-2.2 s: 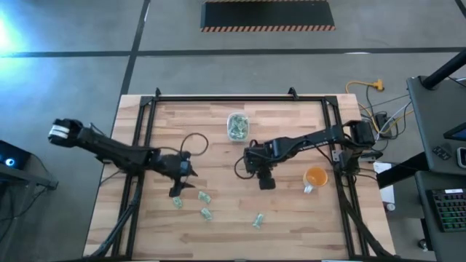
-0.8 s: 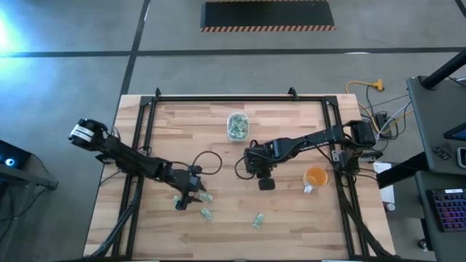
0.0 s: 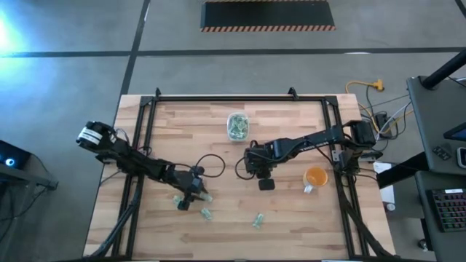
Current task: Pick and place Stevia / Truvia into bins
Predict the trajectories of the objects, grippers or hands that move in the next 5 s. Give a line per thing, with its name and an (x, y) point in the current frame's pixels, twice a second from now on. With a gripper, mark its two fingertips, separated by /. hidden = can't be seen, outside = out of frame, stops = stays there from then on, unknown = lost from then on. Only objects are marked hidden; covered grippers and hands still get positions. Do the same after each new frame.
green sweetener packet: (206, 197) (210, 188) (222, 151) (231, 128) (237, 124) stops
robot's left gripper: (208, 195)/(205, 201) (212, 189)/(212, 190) (224, 150)/(224, 151) (228, 122)/(229, 122) (236, 122)/(236, 122) (235, 117)/(236, 121) (229, 119)/(230, 128) (215, 154)/(211, 164) (208, 159)/(204, 169) stops
robot's right gripper: (257, 175)/(256, 172) (256, 175)/(256, 172) (255, 175)/(254, 172) (254, 175)/(254, 172) (254, 175)/(253, 173) (254, 175)/(253, 173) (255, 175)/(254, 173) (256, 185)/(255, 182) (258, 210)/(257, 207) (259, 220)/(257, 216) (260, 221)/(257, 214)

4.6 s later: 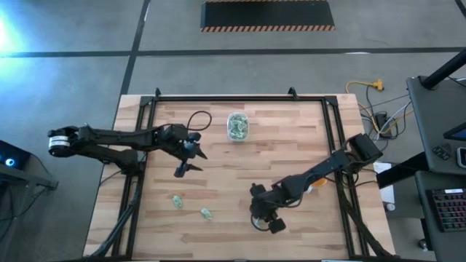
green sweetener packet: (258, 221) (258, 221) (258, 221) (256, 218) (245, 194) (235, 165) (234, 134) (234, 127) (235, 129) stops
robot's right gripper: (259, 219)/(257, 215) (260, 222)/(256, 215) (260, 222)/(257, 216) (258, 217)/(257, 214) (248, 207)/(248, 207) (237, 163)/(237, 163) (239, 129)/(239, 129) (238, 128)/(238, 128) (239, 129)/(239, 129) stops

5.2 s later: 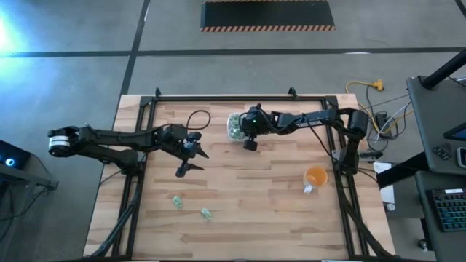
green sweetener packet: (207, 214) (207, 214) (207, 214) (207, 214) (207, 214) (207, 214) (207, 214) (207, 214) (211, 203) (218, 186) (224, 168)
robot's left gripper: (208, 158)/(205, 168) (209, 158)/(205, 168) (208, 158)/(205, 168) (208, 158)/(205, 169) (209, 170)/(204, 180) (208, 192)/(203, 201) (208, 207)/(202, 216) (211, 209)/(204, 218) (209, 211)/(207, 215) (213, 207)/(212, 207) (224, 174)/(224, 175)
robot's right gripper: (241, 131)/(241, 131) (241, 133)/(241, 132) (239, 133)/(240, 128) (242, 135)/(242, 132) (248, 157)/(248, 154) (256, 170)/(255, 167) stops

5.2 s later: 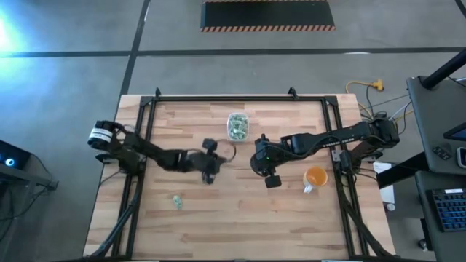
green sweetener packet: (227, 161) (234, 133) (236, 128) (239, 123) stops
robot's left gripper: (227, 160)/(227, 160) (233, 131)/(233, 132) (237, 114)/(237, 115) (240, 115)/(240, 116) (238, 117)/(238, 117) (238, 117)/(238, 120) (230, 119)/(230, 125) (212, 147)/(210, 153) (191, 170)/(189, 176) (175, 181)/(175, 187) (178, 192)/(177, 198)

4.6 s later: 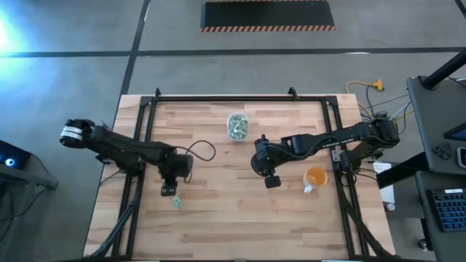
green sweetener packet: (178, 202) (178, 202) hidden hidden hidden hidden hidden (189, 194) (215, 172) (231, 142) (236, 133)
robot's left gripper: (175, 182)/(175, 188) (180, 193)/(178, 200) (181, 199)/(178, 206) (179, 198)/(176, 205) (181, 200)/(178, 207) (182, 198)/(179, 205) (182, 200)/(181, 203) (190, 194)/(190, 194) (215, 172)/(215, 173) (231, 142)/(231, 143) (245, 130)/(245, 130)

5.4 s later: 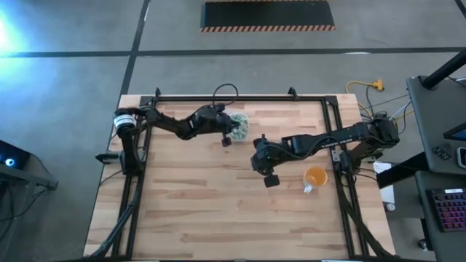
robot's left gripper: (240, 123)/(240, 124) (239, 123)/(240, 124) (239, 124)/(240, 129) (238, 125)/(240, 131) (239, 124)/(240, 130) (233, 120)/(234, 128) (214, 121)/(215, 130) (206, 126)/(207, 134) (195, 129)/(196, 137) (194, 132)/(195, 140) (193, 133)/(194, 140)
robot's right gripper: (253, 169)/(253, 167) (253, 169)/(252, 166) (253, 169)/(252, 166) (253, 169)/(252, 166) (253, 169)/(252, 166) (248, 167)/(247, 164) (250, 152)/(250, 148) (272, 136)/(273, 133) (286, 144)/(287, 141) (290, 154)/(290, 151) (290, 154)/(290, 151)

